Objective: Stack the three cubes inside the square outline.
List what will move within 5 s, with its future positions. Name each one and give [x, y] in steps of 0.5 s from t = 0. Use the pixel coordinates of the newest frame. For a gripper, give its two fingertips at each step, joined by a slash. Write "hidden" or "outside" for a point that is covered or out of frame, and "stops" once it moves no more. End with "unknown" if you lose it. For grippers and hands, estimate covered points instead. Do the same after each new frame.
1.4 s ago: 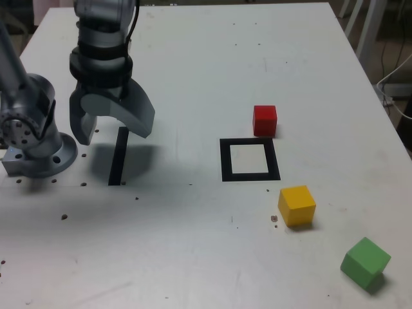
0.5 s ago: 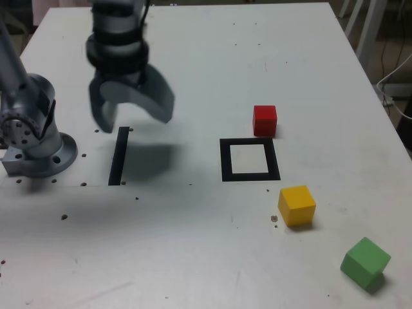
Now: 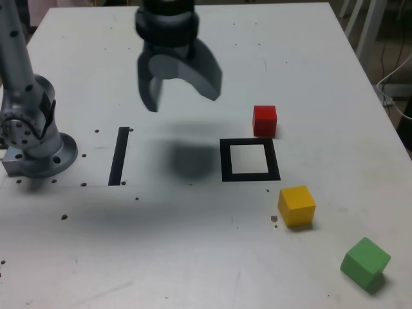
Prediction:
red cube: [265, 121] [265, 121] [265, 121] [265, 121] [262, 120] [251, 119] [246, 125] [243, 136] [244, 144] [245, 148] [245, 149]
gripper: [218, 112]/[161, 103] [259, 106]/[204, 97] [287, 110]/[235, 100] [289, 128]/[240, 116] [260, 133]/[242, 128] [252, 134]/[237, 129] [250, 135]/[234, 130] [249, 155]/[232, 150] [250, 161]/[233, 156] [276, 171]/[231, 159] [280, 145]/[226, 136]

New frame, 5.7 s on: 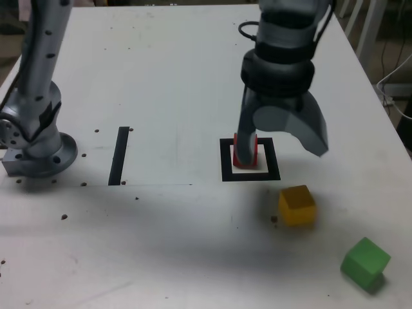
yellow cube: [297, 205] [297, 205] [297, 205] [285, 200] [274, 195] [257, 158] [242, 125] [241, 118] [245, 127] [248, 130] [249, 131]
gripper: [316, 166]/[252, 155] [326, 205]/[262, 190] [303, 223]/[261, 211] [279, 215]/[260, 209] [277, 214]/[259, 209] [263, 171]/[245, 167] [244, 132]/[226, 128] [247, 133]/[230, 129] [250, 141]/[234, 136] [273, 147]/[235, 136] [289, 139]/[233, 125]

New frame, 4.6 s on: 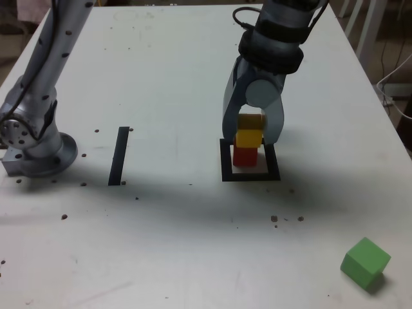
green cube: [365, 263] [365, 263] [365, 263] [365, 263] [365, 263] [365, 263] [365, 263] [358, 260] [344, 247] [326, 205] [300, 165]
gripper: [277, 148]/[235, 136] [291, 127]/[234, 116] [336, 142]/[270, 129] [363, 199]/[292, 171] [389, 249]/[316, 206] [403, 287]/[330, 238] [382, 307]/[332, 269] [352, 291]/[332, 275] [351, 291]/[331, 276] [330, 227]/[311, 216] [297, 136]/[277, 130]

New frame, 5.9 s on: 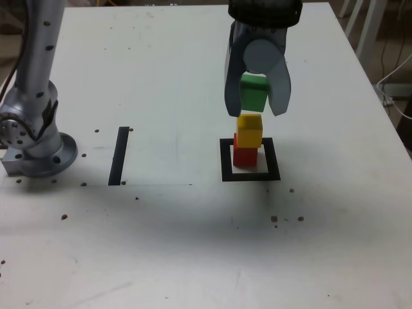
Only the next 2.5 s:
green cube: [254, 93] [253, 100] [254, 107] stops
gripper: [264, 115]/[245, 113] [262, 121]/[244, 119] [265, 130]/[245, 127] [298, 136]/[238, 125] [274, 100]/[211, 95] [200, 115]/[139, 108]

